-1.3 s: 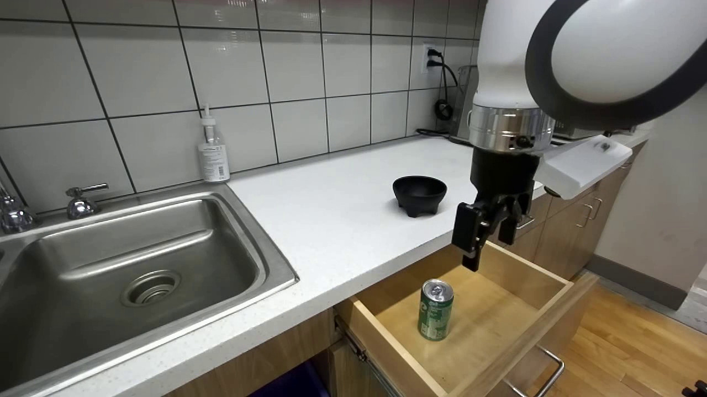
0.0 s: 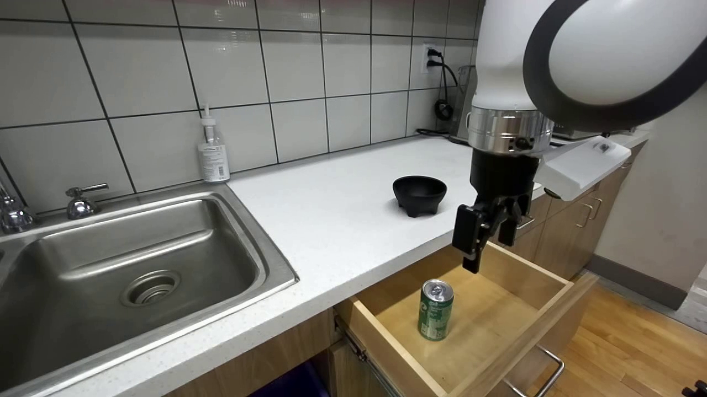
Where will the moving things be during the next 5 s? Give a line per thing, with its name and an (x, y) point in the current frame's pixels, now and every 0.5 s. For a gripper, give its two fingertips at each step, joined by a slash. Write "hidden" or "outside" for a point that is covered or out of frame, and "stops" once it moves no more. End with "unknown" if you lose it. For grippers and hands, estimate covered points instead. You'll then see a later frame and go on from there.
wooden drawer with metal handle: (468, 329) (468, 329) (468, 329) (468, 329) (468, 329) (468, 329) (468, 329) (466, 327) (463, 325) (457, 322) (445, 315)
green soda can: (435, 310) (435, 310) (435, 310) (435, 310) (435, 310) (435, 310) (435, 310) (434, 309) (431, 307) (426, 303) (416, 294)
gripper: (502, 243)/(472, 268) (507, 253)/(478, 281) (539, 289)/(507, 321) (560, 313)/(526, 347) (581, 337)/(547, 375) (600, 357)/outside (583, 356)/outside (569, 359)/outside (544, 345)/(514, 384) (533, 334)/(501, 369) (520, 321)/(487, 352)

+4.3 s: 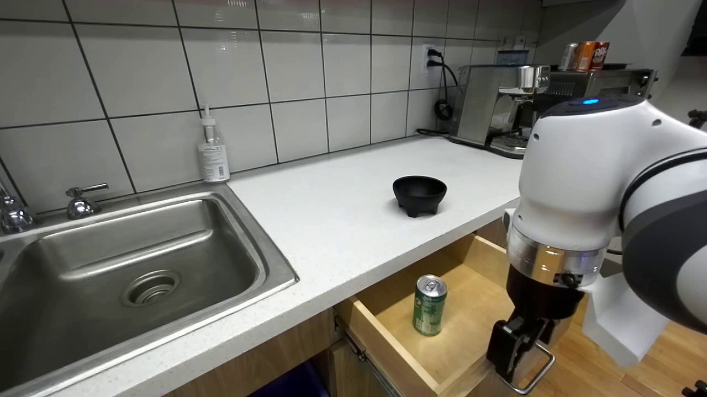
wooden drawer with metal handle: (461, 324) (449, 318) (439, 311) (431, 306) (426, 303) (423, 301) stops
green soda can: (430, 305) (420, 297) (411, 290) (403, 284) stops
gripper: (536, 338)/(505, 375) (525, 325)/(492, 357) (512, 315)/(479, 343) (501, 306)/(468, 332) (487, 295)/(455, 320) (477, 286)/(446, 310) (472, 280)/(443, 304) (473, 282)/(443, 305) (489, 275)/(458, 299) (509, 253)/(478, 277) (526, 240)/(499, 265)

